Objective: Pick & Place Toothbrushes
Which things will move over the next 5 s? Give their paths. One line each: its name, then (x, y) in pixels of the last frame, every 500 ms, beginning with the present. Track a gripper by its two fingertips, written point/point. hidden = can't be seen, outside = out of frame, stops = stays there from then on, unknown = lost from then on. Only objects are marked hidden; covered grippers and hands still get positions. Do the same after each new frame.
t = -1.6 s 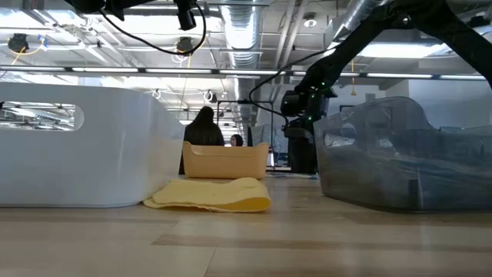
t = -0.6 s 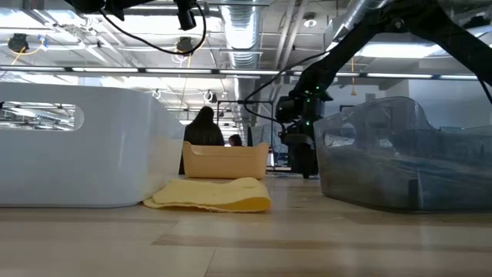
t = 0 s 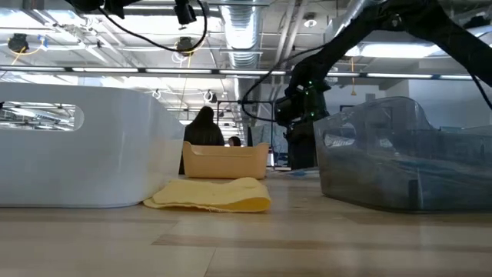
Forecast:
blue toothbrush in clear wrapper: (298, 172) (299, 130) (301, 88) (286, 38) hidden hidden hidden hidden hidden (378, 102) (393, 92)
robot's right gripper: (327, 173)/(327, 173) (320, 131)/(320, 131) (316, 90)/(316, 90) (300, 39)/(300, 39) outside outside outside outside outside (434, 100)/(434, 100) (439, 102)/(439, 102)

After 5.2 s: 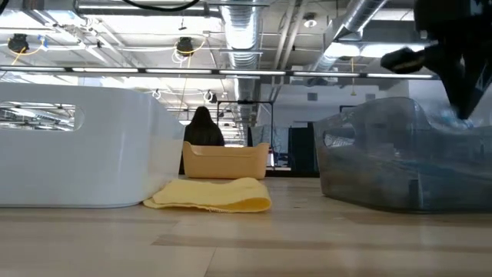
blue toothbrush in clear wrapper: (411, 114) (394, 125) (393, 137) (392, 148) (393, 150) (394, 151) (407, 153) (417, 154) stops
robot's left gripper: outside outside outside outside outside outside outside outside outside (199, 64)/(199, 64) (161, 113)/(161, 113)
robot's right gripper: (458, 117)/(458, 117) (447, 132)/(447, 132) (431, 151)/(431, 151) (437, 161)/(431, 160) (405, 97)/(383, 101) (378, 136)/(377, 136) (414, 149)/(414, 149) (348, 48)/(348, 48) (304, 22)/(304, 22) (293, 33)/(293, 33) (284, 24)/(284, 24)

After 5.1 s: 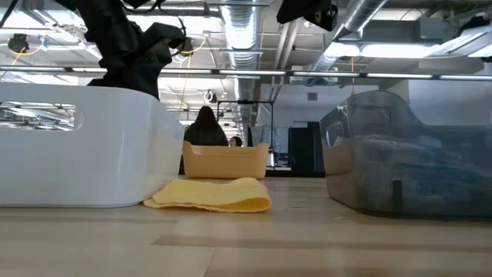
robot's left gripper: (160, 118)/(160, 118) (167, 126)/(167, 126) (181, 139)/(181, 139) (190, 115)/(190, 115) (193, 89)/(193, 89) (199, 84)/(199, 84) (200, 83)/(200, 83) (202, 81)/(202, 81) (204, 79)/(204, 79) (206, 76)/(206, 76) (211, 28)/(211, 28)
robot's right gripper: (281, 22)/(281, 22) (278, 19)/(278, 19) (278, 20)/(278, 20) (279, 19)/(279, 19) (309, 10)/(309, 10) (345, 64)/(345, 64) (365, 79)/(365, 79) (387, 80)/(387, 80) (381, 68)/(381, 68) (379, 73)/(379, 73) (377, 78)/(377, 78)

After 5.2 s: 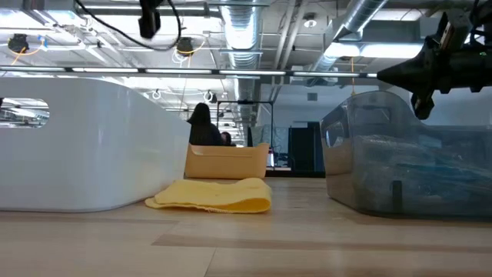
robot's left gripper: outside outside outside outside (124, 34)/(124, 34) (124, 39)/(124, 39) (126, 45)/(126, 45) (129, 57)/(129, 56) (130, 63)/(130, 63) stops

